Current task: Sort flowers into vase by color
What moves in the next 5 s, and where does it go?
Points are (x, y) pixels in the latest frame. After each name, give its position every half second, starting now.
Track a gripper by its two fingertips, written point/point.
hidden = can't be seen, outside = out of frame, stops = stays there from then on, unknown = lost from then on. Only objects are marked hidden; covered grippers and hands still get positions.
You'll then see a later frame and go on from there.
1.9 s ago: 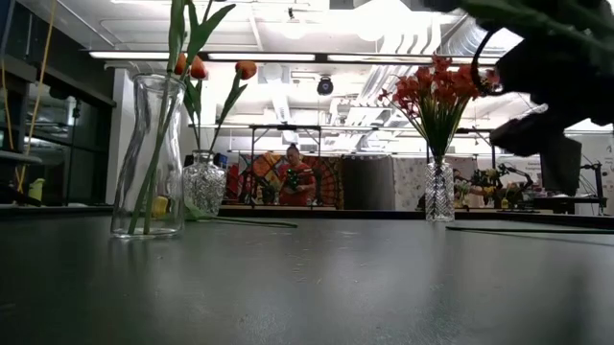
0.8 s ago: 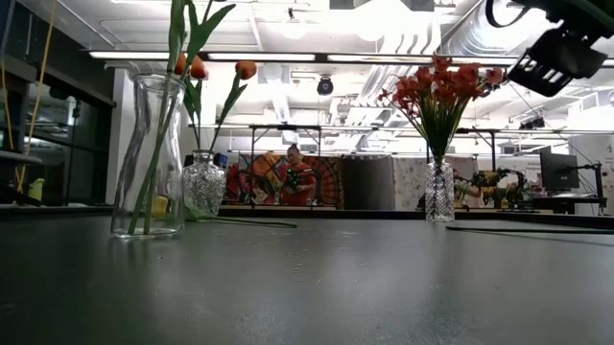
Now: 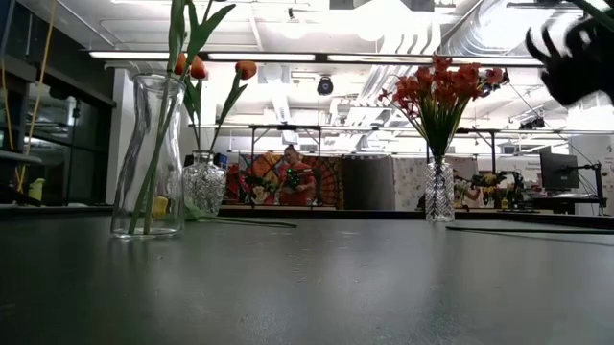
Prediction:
artificial tulip with long green stem: (533, 230) (533, 230) (533, 230) (533, 230) (549, 230) (561, 230) (561, 230) (561, 230) hidden hidden hidden

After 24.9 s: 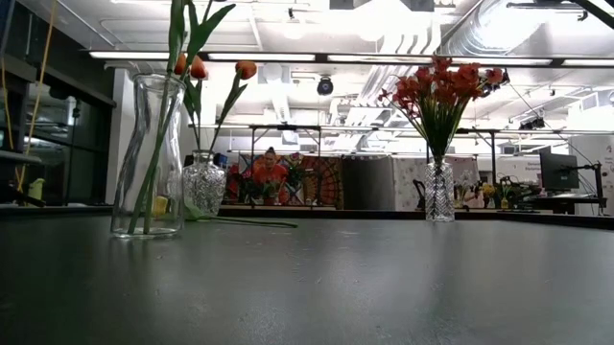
artificial tulip with long green stem: hidden hidden (184, 292) (182, 291) (182, 291) (182, 291) (182, 291) (182, 291) (175, 272) (139, 175) (232, 83)
right gripper: outside outside outside outside outside outside outside outside (335, 217)/(398, 247) (293, 160)/(327, 176) (259, 115)/(271, 119)

